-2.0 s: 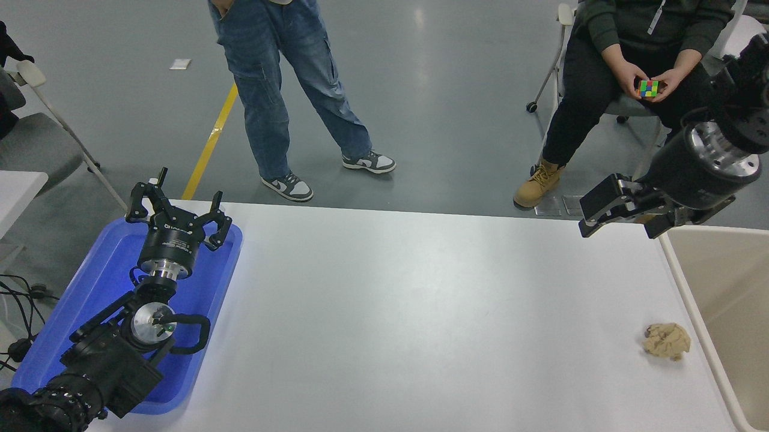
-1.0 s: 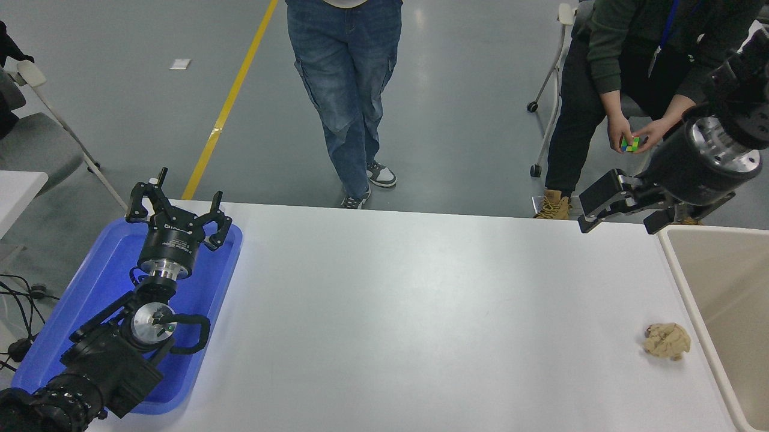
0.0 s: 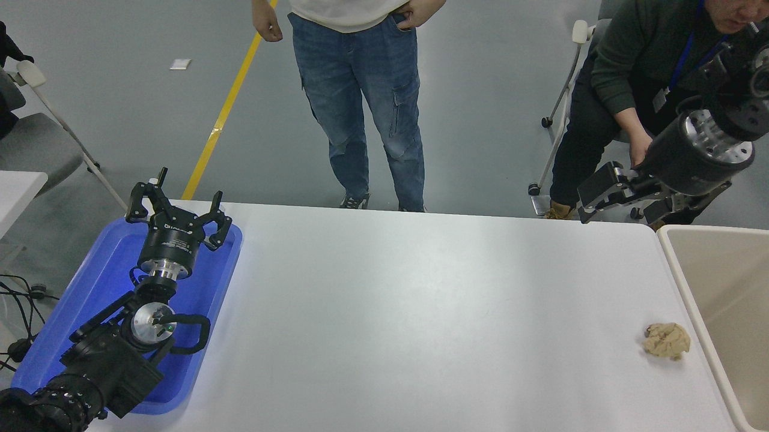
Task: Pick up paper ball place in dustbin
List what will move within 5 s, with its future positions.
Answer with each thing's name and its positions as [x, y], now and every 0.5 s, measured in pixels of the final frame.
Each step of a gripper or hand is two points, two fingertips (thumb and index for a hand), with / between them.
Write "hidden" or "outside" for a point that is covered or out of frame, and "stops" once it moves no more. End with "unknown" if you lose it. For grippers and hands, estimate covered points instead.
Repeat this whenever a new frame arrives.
multicoloured puzzle cube: hidden hidden hidden [668, 155] [674, 162] [671, 162] [667, 160] [673, 163] [675, 168] [667, 170] [669, 170]
left hand of person in green: [650, 148]/[642, 167] [651, 143]/[642, 163] [657, 136]/[651, 154] [664, 138]/[661, 159] [674, 154]/[666, 176] [668, 151]/[665, 174] [661, 152]/[661, 174] [668, 154]/[662, 175] [672, 156]/[664, 176] [669, 160]/[662, 184] [669, 161]/[662, 185]
left hand of person in jeans: [279, 31]/[272, 41] [310, 31]/[306, 43] outside outside outside outside outside outside outside outside outside
right hand of person in jeans: [396, 12]/[399, 28] [420, 26]/[425, 40] outside outside outside outside outside outside outside outside outside
robot's right gripper: [585, 216]/[647, 217] [586, 216]/[647, 218] [588, 204]/[649, 206] [607, 222]/[669, 226] [646, 237]/[708, 243] [667, 253]/[726, 260] [658, 296]/[713, 309] [656, 318]/[710, 334] [653, 329]/[706, 346] [665, 335]/[684, 341] [666, 338]/[666, 338]

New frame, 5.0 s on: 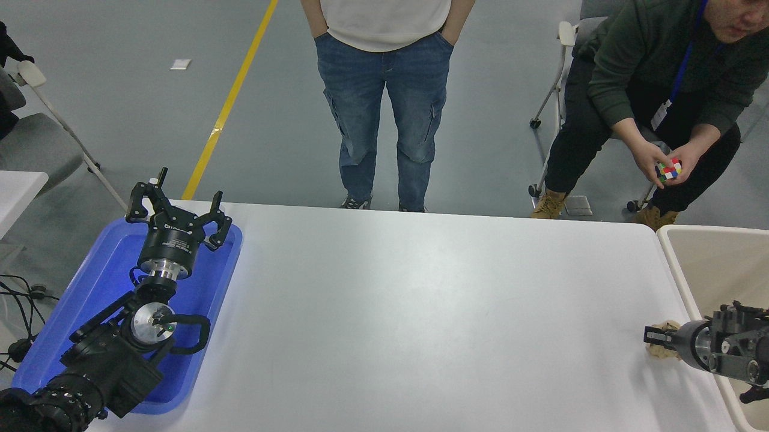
crumpled brown paper ball: [666, 340] [690, 292] [710, 236] [723, 204] [751, 193] hidden [767, 286] [760, 305] [757, 315] hidden hidden
multicoloured puzzle cube: [669, 170] [651, 168] [640, 151] hidden hidden hidden hidden hidden hidden hidden hidden
grey wheeled chair: [613, 90] [613, 90] [613, 90] [613, 90] [613, 90] [613, 90] [613, 90] [608, 79] [599, 65] [595, 58] [595, 56]
left hand of person in green: [669, 161]/[662, 185] [656, 133]/[648, 149] [644, 108]/[636, 121] [625, 101]/[619, 114] [620, 108]/[615, 122] outside outside outside outside outside outside
right hand of person in green: [673, 157]/[672, 182] [653, 158]/[653, 178] [642, 142]/[641, 159] [627, 136]/[628, 150] [623, 140]/[626, 152] [684, 102]/[692, 114] [650, 65]/[654, 79] [678, 64]/[686, 77] [638, 66]/[648, 78] [613, 60]/[622, 74] [720, 86]/[731, 101]
robot's right gripper: [666, 338]/[666, 338] [691, 308]/[691, 308] [704, 229]/[704, 229] [723, 195]/[723, 195] [744, 186]/[744, 186] outside outside outside [764, 313]/[766, 314] [739, 303]/outside [721, 251]/[747, 293]

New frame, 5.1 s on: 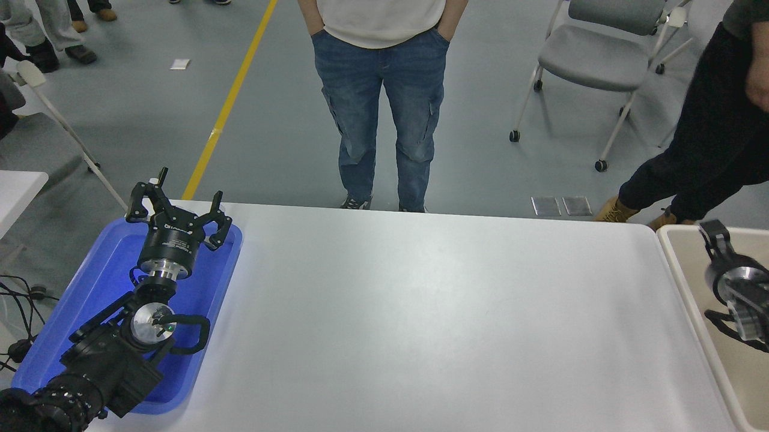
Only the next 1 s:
right hand of person in green: [749, 92]/[759, 108] [721, 151]/[732, 165] [702, 183]/[714, 198]
robot's right gripper: [710, 236]/[726, 279] [683, 140]/[661, 184] [669, 128]/[627, 164]

